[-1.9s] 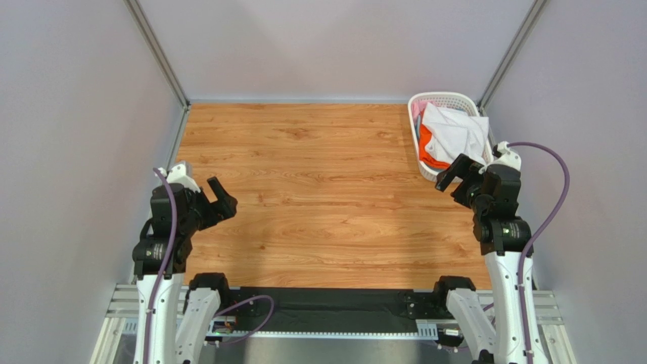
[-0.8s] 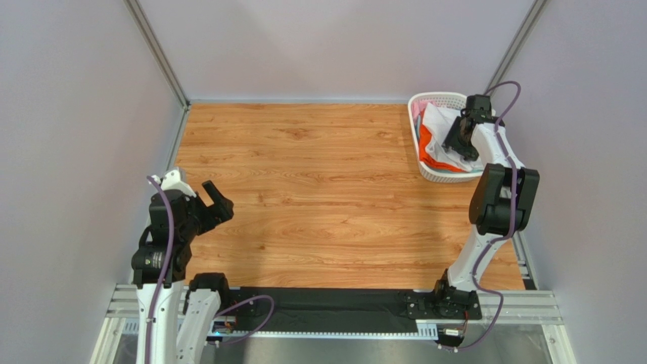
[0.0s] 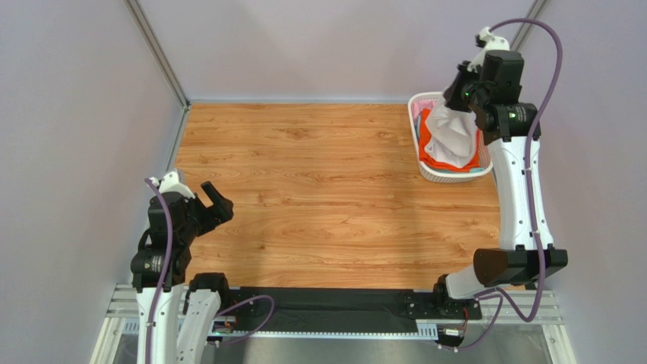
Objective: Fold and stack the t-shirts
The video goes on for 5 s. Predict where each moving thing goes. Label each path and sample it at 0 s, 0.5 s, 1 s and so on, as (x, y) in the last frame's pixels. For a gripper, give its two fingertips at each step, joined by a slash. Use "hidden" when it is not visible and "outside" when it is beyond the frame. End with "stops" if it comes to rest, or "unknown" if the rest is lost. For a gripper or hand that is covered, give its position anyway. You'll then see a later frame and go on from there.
white t-shirt: (452, 133) (358, 176) (336, 222) (349, 243) (349, 243) (348, 243) (331, 236) (322, 228) (327, 193) (329, 199) (322, 208)
robot's left gripper: (204, 215)/(231, 202) (203, 219)/(230, 206) (220, 236)/(243, 221) (250, 258)/(270, 245) (265, 270)/(287, 261) (291, 267)/(292, 267) (269, 232)/(269, 232) (262, 232)/(262, 232) (222, 177)/(222, 177) (202, 182)/(202, 182) (217, 187)/(244, 176)
robot's right gripper: (448, 94)/(449, 94) (366, 73)/(366, 73) (391, 174)/(420, 174) (390, 211)/(420, 214) (386, 223)/(415, 228) (394, 226)/(423, 233) (396, 215)/(424, 221) (395, 206)/(395, 206) (442, 150)/(442, 150) (459, 145)/(459, 145) (401, 155)/(430, 158)

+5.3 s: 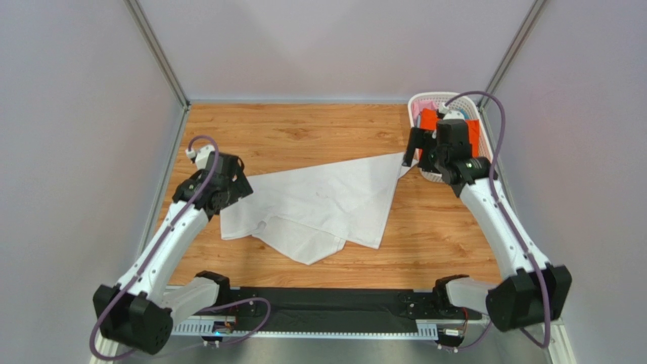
white t-shirt: (313, 203) (313, 203) (313, 203) (313, 203) (313, 203) (313, 203) (313, 203) (306, 205) (296, 206) (297, 209) (292, 206)
robot's left gripper: (215, 204)/(243, 190) (212, 251)/(234, 233) (221, 241)/(233, 231) (223, 238)/(230, 231) (230, 230)/(230, 230) (228, 227)/(228, 227) (227, 229)/(227, 229) (213, 186)/(213, 186) (155, 156)/(155, 156) (101, 158)/(101, 158) (201, 85)/(201, 85)
robot's right gripper: (406, 157)/(437, 163) (400, 189)/(428, 196) (395, 200)/(422, 207) (395, 202)/(422, 209) (378, 221)/(406, 222) (371, 243)/(392, 241) (375, 244)/(376, 244) (380, 193)/(380, 193) (426, 145)/(426, 145) (462, 141)/(462, 141) (413, 115)/(413, 115)

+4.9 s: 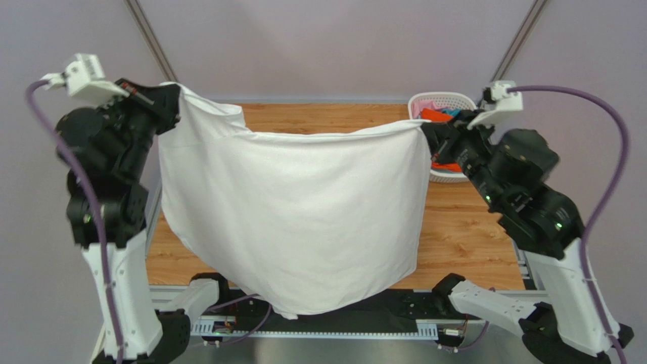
white t-shirt: (290, 204) (298, 210) (298, 204) (300, 204) (302, 208) (303, 210) (305, 214) (305, 214) (305, 214) (304, 210) (307, 189)
robot's left gripper: (176, 84)/(176, 84) (244, 115)/(244, 115) (251, 125)/(251, 125) (238, 147)/(238, 147) (236, 176)/(236, 176) (237, 197)/(237, 197) (235, 227)/(246, 216) (222, 203)/(244, 184) (232, 185)/(253, 169) (229, 177)/(247, 161) (236, 155)/(253, 139)
robot's right gripper: (426, 122)/(426, 122) (376, 141)/(376, 141) (371, 131)/(371, 131) (374, 134)/(374, 134) (380, 138)/(380, 138) (381, 140)/(381, 140) (379, 165)/(394, 164) (369, 157)/(393, 155) (352, 163)/(375, 161) (356, 162)/(379, 162) (361, 144)/(383, 146)

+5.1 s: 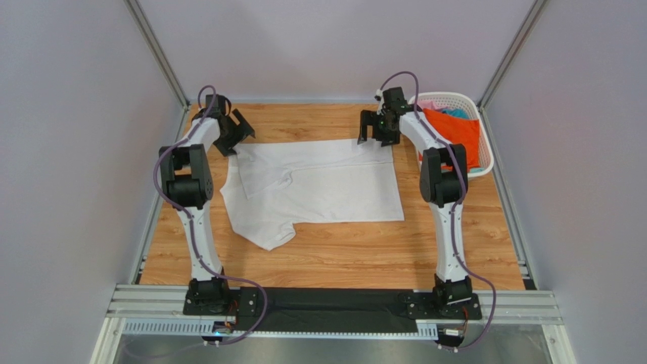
robot's left gripper: (237, 152)/(254, 137) (227, 148)/(247, 132) (238, 244)/(260, 228) (254, 245)/(262, 238) (264, 237)/(264, 237) (258, 241)/(258, 241) (257, 243)/(257, 243) (254, 245)/(254, 245) (254, 233)/(254, 233) (258, 204)/(258, 204) (257, 184)/(257, 184)
robot's right gripper: (361, 143)/(384, 145) (366, 141)/(390, 142) (381, 184)/(408, 189) (384, 199)/(411, 205) (387, 209)/(414, 215) (388, 216)/(410, 221) (390, 222)/(392, 223) (395, 227)/(395, 227) (390, 213)/(391, 213) (388, 189)/(389, 189) (389, 175)/(389, 175)

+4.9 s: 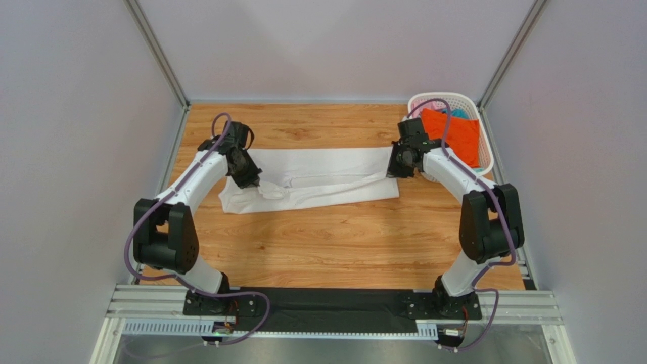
white t-shirt: (309, 178) (309, 178) (309, 178) (309, 178) (309, 178) (311, 178) (321, 182) (333, 199) (339, 201) stops
robot's left gripper: (258, 184)/(258, 184) (250, 170)/(262, 162) (251, 194)/(273, 179) (260, 173)/(280, 159) (244, 143)/(266, 130) (254, 188)/(276, 175) (271, 163)/(293, 151) (307, 154)/(328, 145) (321, 146)/(340, 136) (312, 140)/(334, 131) (281, 252)/(309, 252)
robot's right gripper: (389, 175)/(389, 175) (381, 164)/(393, 167) (366, 170)/(392, 174) (365, 177)/(391, 179) (367, 172)/(393, 174) (356, 156)/(380, 155) (360, 193)/(385, 194) (335, 255)/(361, 249) (341, 239)/(368, 234) (356, 251)/(383, 248) (365, 258)/(394, 257)

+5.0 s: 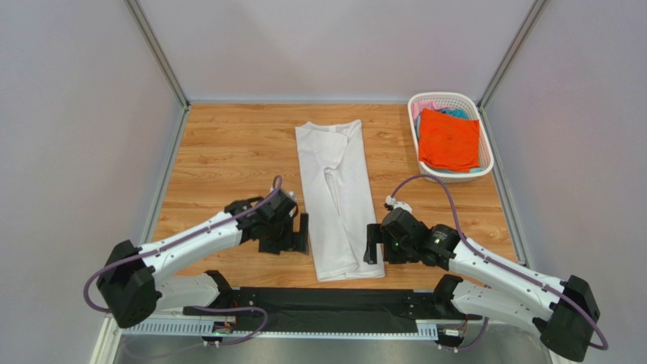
white t-shirt: (339, 201) (339, 201) (339, 201) (338, 203) (336, 199) (334, 180) (333, 176) stops
robot's left gripper: (281, 252)/(309, 252) (304, 276)/(327, 276) (322, 279)/(323, 279) (315, 283)/(315, 283) (314, 271)/(314, 271) (314, 210)/(314, 210) (309, 193)/(309, 193) (309, 184)/(309, 184) (291, 195)/(315, 189) (290, 235)/(309, 230) (306, 228)/(310, 227)
robot's right gripper: (365, 258)/(394, 257) (369, 265)/(396, 264) (371, 272)/(393, 272) (378, 276)/(379, 276) (372, 260)/(372, 260) (361, 205)/(361, 205) (357, 182)/(357, 182) (360, 176)/(361, 176) (354, 183)/(380, 186) (362, 214)/(386, 218) (365, 216)/(372, 217)

